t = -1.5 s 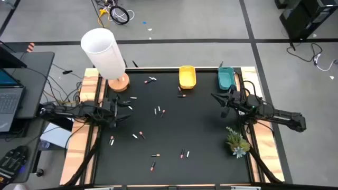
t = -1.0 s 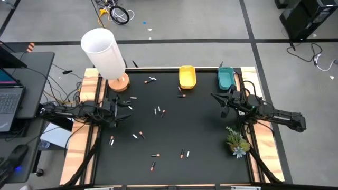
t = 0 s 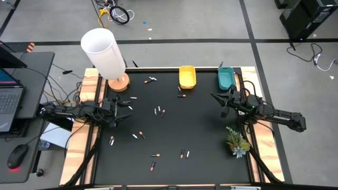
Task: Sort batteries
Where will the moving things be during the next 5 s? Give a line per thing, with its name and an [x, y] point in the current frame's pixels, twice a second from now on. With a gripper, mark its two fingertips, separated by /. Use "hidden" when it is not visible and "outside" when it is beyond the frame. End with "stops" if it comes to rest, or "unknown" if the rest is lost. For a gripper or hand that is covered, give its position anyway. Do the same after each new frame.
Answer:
left gripper: [131, 105]/[131, 115] [127, 101]/[127, 109] [123, 97]/[124, 102] [119, 94]/[120, 96] [118, 89]/[119, 90] [116, 85]/[117, 87] [109, 81]/[111, 82] [109, 80]/[110, 81] [107, 78]/[109, 79] [106, 76]/[107, 77] [104, 73]/[106, 74]
right gripper: [211, 93]/[211, 94] [211, 93]/[211, 94] [211, 93]/[211, 94] [211, 93]/[211, 94] [220, 87]/[220, 88] [219, 90]/[219, 92] [218, 84]/[217, 86] [217, 93]/[217, 96] [215, 80]/[214, 82] [212, 66]/[211, 68] [210, 52]/[209, 54]

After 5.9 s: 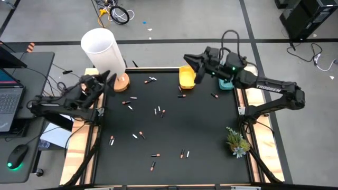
white and black battery: [155, 112] [155, 112] [155, 112] [155, 112] hidden hidden hidden hidden hidden [142, 112] [142, 112]
left gripper: [109, 71]/[116, 74] [116, 74]/[122, 78] [129, 93]/[131, 100] [145, 104]/[145, 112] [155, 106]/[154, 115] [160, 107]/[159, 116] [160, 108]/[159, 117] [160, 110]/[158, 116] [161, 109]/[161, 113] [170, 100]/[170, 103] [179, 87]/[180, 89]
right gripper: [185, 54]/[184, 58] [186, 63]/[184, 66] [189, 71]/[187, 76] [193, 75]/[191, 81] [195, 80]/[193, 85] [196, 81]/[194, 87] [197, 81]/[195, 86] [198, 81]/[196, 86] [198, 80]/[196, 85] [200, 78]/[198, 83] [201, 75]/[200, 81]

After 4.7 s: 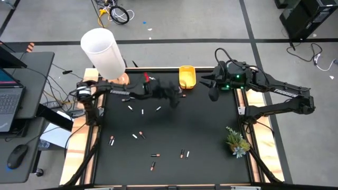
left gripper: [174, 94]/[175, 97] [182, 82]/[183, 84] [182, 80]/[184, 86] [180, 86]/[182, 94] [168, 93]/[168, 101] [153, 100]/[153, 109] [141, 105]/[140, 113] [135, 106]/[134, 115] stops
right gripper: [201, 77]/[199, 82] [202, 75]/[200, 80] [203, 74]/[201, 79] [206, 74]/[203, 79] [199, 89]/[198, 94] [190, 107]/[190, 112] [174, 112]/[173, 118] [160, 109]/[161, 114] [158, 108]/[160, 113] [159, 108]/[161, 112] [162, 105]/[164, 109]

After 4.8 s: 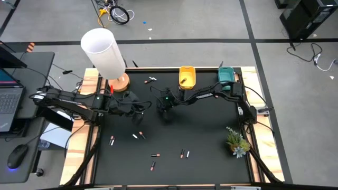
black and copper battery: [183, 81] hidden hidden [192, 80] [193, 79] [192, 79] hidden hidden [192, 80] [192, 80] hidden
right gripper: [159, 108]/[161, 112] [165, 101]/[168, 105] [167, 100]/[171, 105] [168, 104]/[172, 108] [168, 105]/[171, 108] [169, 105]/[171, 108] [168, 103]/[171, 107] [171, 101]/[175, 105] [172, 103]/[175, 107] [172, 105]/[175, 108] [173, 101]/[176, 104]

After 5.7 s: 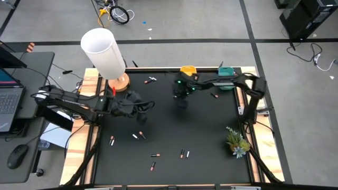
white and black battery: hidden hidden hidden hidden hidden hidden [176, 103] [177, 103] hidden hidden [183, 99]
right gripper: [174, 96]/[178, 99] [172, 96]/[177, 99] [172, 96]/[176, 100] [172, 97]/[176, 101] [173, 100]/[178, 103] [173, 101]/[178, 104] [174, 100]/[179, 103] [174, 99]/[179, 102] [176, 101]/[181, 103] [177, 102]/[181, 104] [180, 96]/[183, 99]

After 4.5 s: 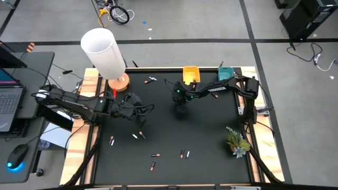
left gripper: [136, 106]/[135, 114] [139, 106]/[137, 114] [146, 104]/[145, 112] [147, 102]/[147, 111] [139, 106]/[138, 115] [138, 107]/[137, 116] [139, 107]/[138, 116] [140, 107]/[139, 115] stops
right gripper: [177, 102]/[181, 104] [180, 96]/[183, 99] [183, 95]/[184, 99] [188, 95]/[188, 99] [188, 96]/[187, 100] [189, 97]/[188, 102] [189, 98]/[189, 103] [186, 100]/[186, 106] [182, 102]/[183, 108] [182, 98]/[182, 104] [181, 99]/[182, 105]

